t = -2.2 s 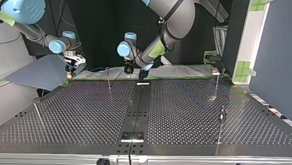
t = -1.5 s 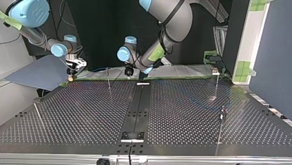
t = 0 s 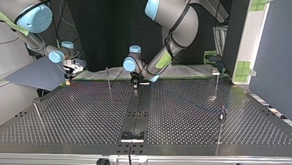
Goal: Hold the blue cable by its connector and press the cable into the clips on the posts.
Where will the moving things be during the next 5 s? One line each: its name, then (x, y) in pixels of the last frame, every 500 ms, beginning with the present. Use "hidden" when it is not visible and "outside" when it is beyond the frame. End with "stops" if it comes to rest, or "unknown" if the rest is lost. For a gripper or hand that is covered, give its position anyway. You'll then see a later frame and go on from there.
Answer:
blue cable: (165, 90) (165, 90) (165, 86) (166, 82) (166, 79) stops
robot's left gripper: (136, 87) (136, 86) (131, 80) (118, 69) (111, 61) (109, 63) (109, 62) (109, 63) (109, 63) (111, 60) (108, 61)
robot's right gripper: (71, 82) (70, 82) (71, 82) (73, 82) (74, 82) (75, 82) stops

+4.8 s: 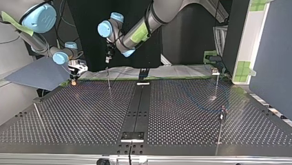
robot's left gripper: (109, 60) (108, 58) (114, 56) (118, 53) (122, 51) (127, 46) (130, 43) (133, 41) (139, 36) (147, 27) (154, 18)
robot's right gripper: (77, 82) (77, 82) (78, 82) (79, 82) (80, 82) (80, 82) (81, 82) (81, 83) (82, 84) (82, 83) (76, 88)

